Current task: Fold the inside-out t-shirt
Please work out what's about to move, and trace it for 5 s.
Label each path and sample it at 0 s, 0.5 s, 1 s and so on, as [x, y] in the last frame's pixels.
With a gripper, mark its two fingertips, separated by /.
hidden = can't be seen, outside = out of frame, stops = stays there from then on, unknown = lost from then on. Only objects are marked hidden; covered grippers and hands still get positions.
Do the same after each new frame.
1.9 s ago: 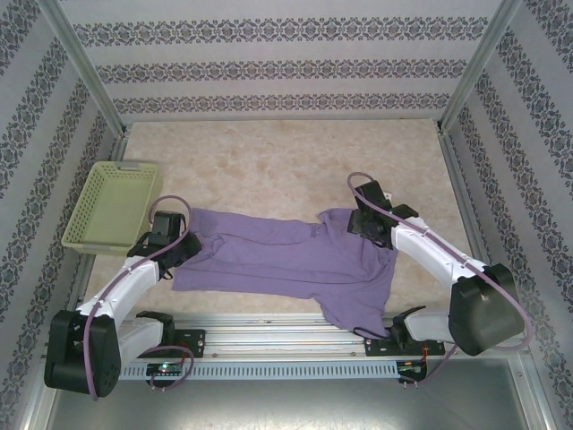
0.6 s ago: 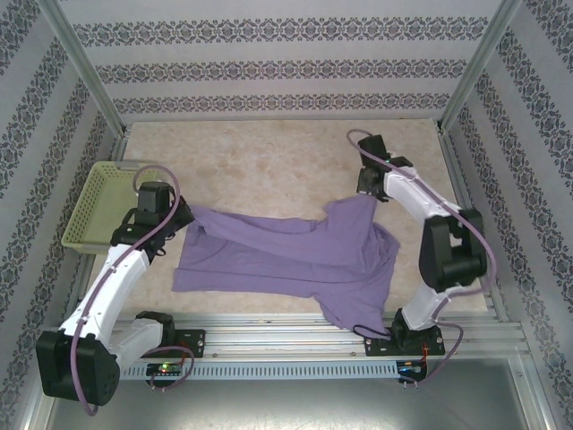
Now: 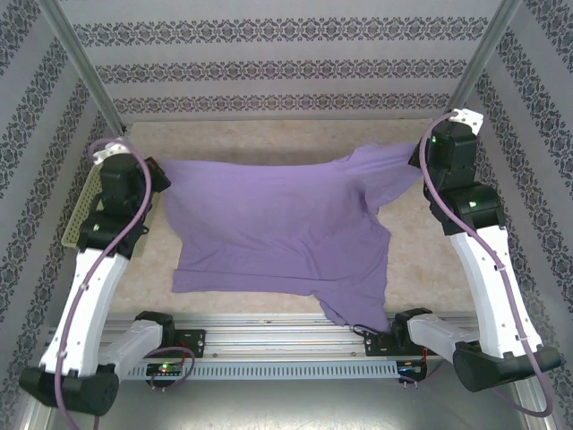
purple t-shirt: [288, 226] [292, 220] [296, 215] [292, 208] [289, 197] [281, 189] [282, 189] [284, 181] [299, 170] [296, 190] [288, 205]
robot's left gripper: [152, 164]/[152, 164] [162, 175]/[162, 175] [164, 151]/[164, 151] [173, 134]/[173, 134] [175, 131]/[175, 131] [166, 127]/[166, 127] [173, 135]/[173, 135] [155, 123]/[155, 123] [58, 123]/[58, 123] [50, 110]/[50, 110] [144, 131]/[144, 131]
robot's right gripper: [439, 141]/[440, 141] [421, 140]/[422, 140] [424, 93]/[424, 93] [388, 72]/[388, 72] [372, 68]/[372, 68] [365, 69]/[365, 69] [368, 77]/[369, 77] [391, 56]/[391, 56] outside outside [391, 44]/[391, 44]

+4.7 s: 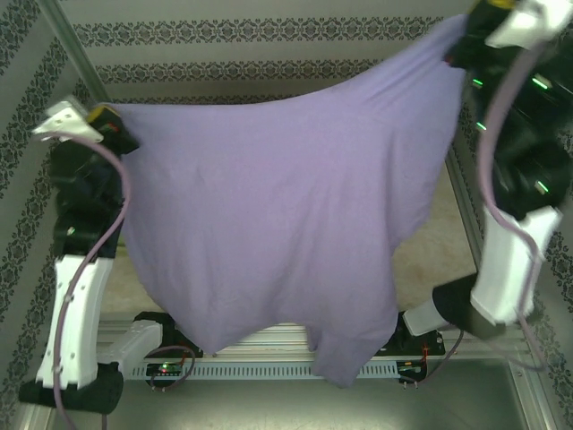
purple t-shirt: [289, 202] [287, 207] [285, 212] [285, 221] [285, 230] [286, 239] stops
robot's left gripper: [102, 109]/[102, 109] [164, 140]/[164, 140] [176, 135]/[176, 135] [178, 137]/[178, 137] [178, 161]/[178, 161] [176, 194]/[177, 193] [165, 191]/[175, 182] [195, 192]/[207, 184] [196, 195]/[208, 187] [189, 203]/[202, 195] [181, 200]/[194, 191]
robot's right gripper: outside [373, 67]/[373, 67] [363, 78]/[363, 78] [365, 104]/[365, 104] [375, 130]/[375, 130] [372, 199]/[374, 200] [367, 196]/[382, 204] [328, 180]/[344, 185] [335, 190]/[336, 190] [325, 207]/[325, 207] [323, 222]/[335, 224]

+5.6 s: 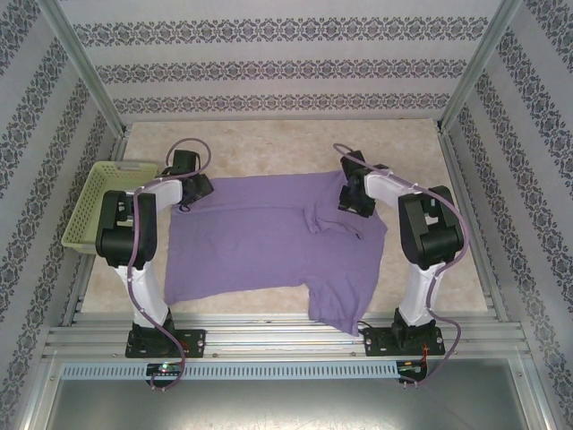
purple t-shirt: [283, 242] [283, 231] [286, 219] [286, 219] [286, 219] [286, 219] [286, 219] [286, 219] [284, 213] [282, 200] [280, 192]
robot's left gripper: [191, 195]/[205, 188] [195, 183]/[208, 174] [201, 168]/[215, 159] [178, 200]/[195, 190] [161, 260]/[179, 248] [166, 264]/[175, 256] [166, 265]/[171, 259] [169, 260]/[170, 259] [177, 236]/[177, 236] [174, 195]/[174, 195] [174, 185]/[174, 185]
robot's right gripper: [347, 209]/[359, 213] [358, 182]/[370, 186] [366, 149]/[376, 154] [362, 171]/[377, 177] [349, 229]/[366, 233] [350, 279]/[368, 283] [347, 302]/[360, 305] [351, 304]/[351, 304] [369, 282]/[369, 282] [376, 213]/[376, 213] [363, 174]/[363, 174]

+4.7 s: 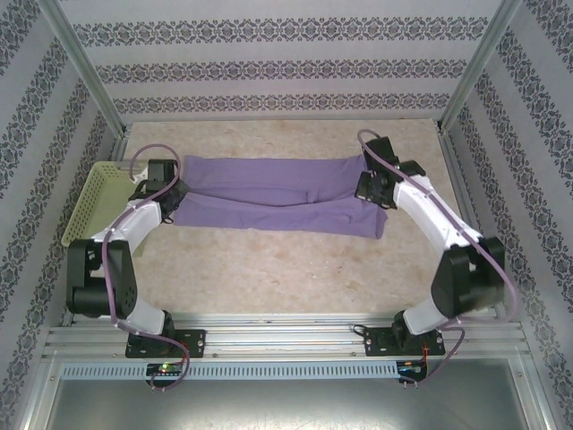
purple t-shirt: [281, 194] [280, 191] [280, 190] [280, 190] [280, 190] [279, 191] [283, 198] [287, 204] [306, 211] [309, 210] [291, 212]
robot's left gripper: [174, 191]/[174, 191] [175, 181]/[175, 181] [176, 180]/[177, 179] [180, 173]/[195, 161] [194, 188]/[211, 176] [191, 192]/[208, 179] [188, 194]/[205, 181] [195, 208]/[212, 195] [218, 225]/[237, 214] [213, 225]/[230, 215] [222, 229]/[234, 222]
robot's right gripper: [372, 194]/[372, 194] [362, 173]/[362, 173] [362, 174]/[369, 175] [360, 175]/[384, 181] [351, 188]/[376, 195] [348, 188]/[371, 196] [343, 191]/[352, 193] [361, 197]/[361, 197] [393, 189]/[393, 189] [385, 176]/[385, 176] [319, 174]/[319, 174]

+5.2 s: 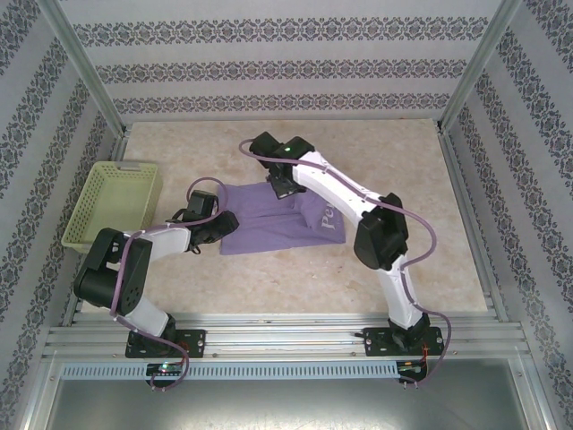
robot's left gripper: [225, 228]/[234, 223] [229, 228]/[238, 223] [229, 228]/[238, 223] [219, 231]/[230, 225] [224, 208]/[244, 202] [237, 210]/[257, 204] [249, 210]/[257, 207] [253, 197]/[254, 197] [253, 190]/[254, 190] [246, 187]/[247, 187] [233, 204]/[234, 203]
robot's right gripper: [296, 186]/[296, 186] [277, 192]/[277, 192] [265, 192]/[266, 192] [246, 194]/[262, 192] [310, 186]/[328, 188] [304, 212]/[326, 214] [311, 214]/[335, 217] [317, 217]/[336, 222] [310, 217]/[322, 220] [321, 205]/[321, 205] [314, 207]/[314, 207]

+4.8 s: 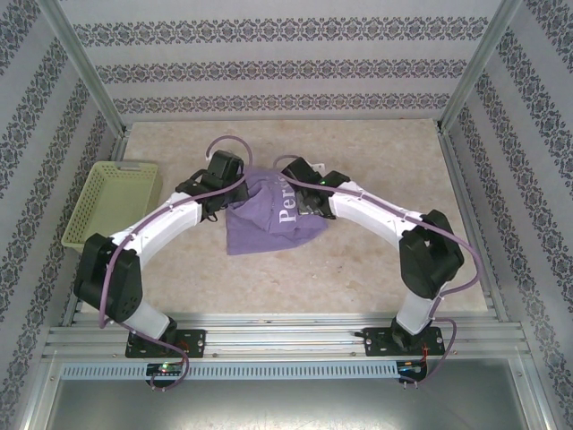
purple t-shirt: [273, 212] [273, 219] [272, 218] [271, 217] [272, 217] [272, 217] [267, 231] [268, 237] [270, 238] [272, 242] [276, 246]
robot's left gripper: [236, 187]/[237, 187] [223, 216]/[236, 214] [245, 200]/[266, 201] [240, 228]/[246, 227] [212, 221]/[220, 220] [232, 239]/[241, 237] [219, 217]/[227, 214] [210, 212]/[224, 208] [207, 234]/[222, 227] [223, 220]/[228, 218] [235, 202]/[235, 202]
robot's right gripper: [317, 200]/[317, 200] [311, 215]/[322, 214] [308, 199]/[322, 199] [298, 203]/[310, 204] [300, 197]/[313, 198] [300, 189]/[313, 190] [315, 231]/[328, 233] [302, 217]/[318, 218] [260, 190]/[277, 187] [256, 197]/[259, 197] [287, 190]/[287, 190]

